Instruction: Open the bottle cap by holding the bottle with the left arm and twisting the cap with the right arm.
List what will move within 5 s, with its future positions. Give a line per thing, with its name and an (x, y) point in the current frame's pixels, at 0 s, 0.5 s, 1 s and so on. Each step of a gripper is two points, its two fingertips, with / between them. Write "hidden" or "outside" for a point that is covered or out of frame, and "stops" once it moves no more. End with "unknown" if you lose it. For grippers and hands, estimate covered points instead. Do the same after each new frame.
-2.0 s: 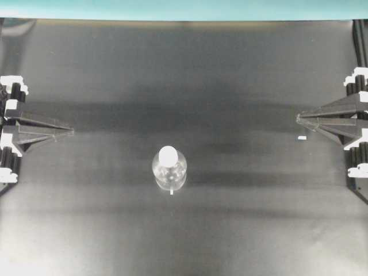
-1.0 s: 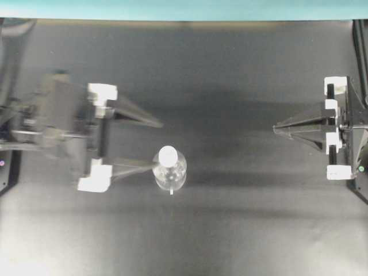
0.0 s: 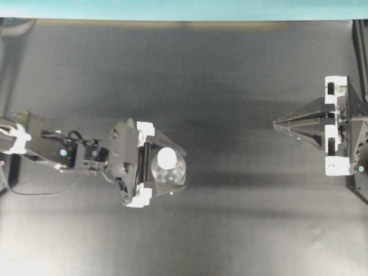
robot's left gripper: (195, 148)/(192, 187) (190, 159)/(188, 194) (189, 160)/(187, 191) (189, 161)/(187, 192) stops
robot's right gripper: (280, 128)/(280, 123) (281, 128)/(281, 123) (285, 137)/(286, 131) (244, 157)/(258, 124) (181, 166)/(202, 131) (152, 170)/(180, 142) (159, 163)/(177, 146) (163, 166)/(171, 146) (170, 167)/(166, 146) (172, 169)/(161, 150) (173, 168)/(161, 149)

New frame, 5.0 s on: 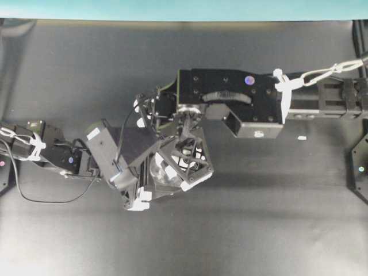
robot's right gripper: (173, 168)/(161, 149) (174, 174)/(159, 135) (164, 169)/(184, 129) (155, 172)/(185, 141) (156, 171)/(181, 146) (161, 166)/(175, 149) (169, 169)/(168, 147) (177, 166)/(163, 149) (179, 165)/(165, 148) (182, 166)/(166, 143) (187, 175)/(172, 138)

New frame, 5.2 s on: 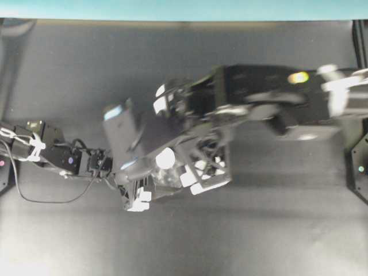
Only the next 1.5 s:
robot's right gripper: (186, 174)/(172, 134) (206, 170)/(198, 127) (236, 169)/(233, 126) (265, 166)/(262, 125)

